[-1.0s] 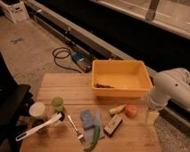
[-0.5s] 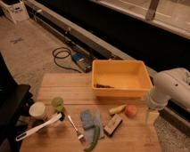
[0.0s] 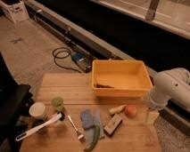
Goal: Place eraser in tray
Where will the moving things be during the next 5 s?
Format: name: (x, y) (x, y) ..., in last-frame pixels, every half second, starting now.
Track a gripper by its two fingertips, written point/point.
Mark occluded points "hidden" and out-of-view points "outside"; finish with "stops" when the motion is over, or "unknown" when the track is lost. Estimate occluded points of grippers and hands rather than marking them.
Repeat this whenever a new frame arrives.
wooden block eraser: (113, 125) (113, 125) (113, 125) (113, 125) (113, 125) (113, 125) (113, 125) (113, 125) (113, 126) (115, 125) (120, 121)
robot's right gripper: (147, 124)/(142, 101) (147, 124)/(142, 101) (147, 124)/(142, 101) (144, 122)/(134, 99) (132, 129)/(117, 109) (131, 130)/(115, 110) (123, 135)/(108, 117) (119, 138)/(103, 120) (117, 138)/(104, 122) (111, 132)/(107, 128) (116, 124)/(115, 123)

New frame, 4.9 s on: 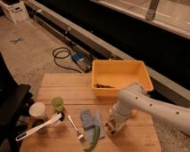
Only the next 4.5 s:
wooden block eraser: (117, 123) (134, 112) (138, 88) (134, 78) (130, 76) (126, 73) (121, 70) (122, 74) (123, 77) (124, 79)
robot's right gripper: (113, 126)/(112, 125) (129, 115)/(129, 114) (133, 91)/(132, 90) (130, 82)/(129, 81) (129, 81)/(129, 80) (122, 72)/(121, 71) (118, 73)/(118, 72) (119, 77)/(118, 76) (121, 82)/(118, 76) (123, 87)/(117, 75)

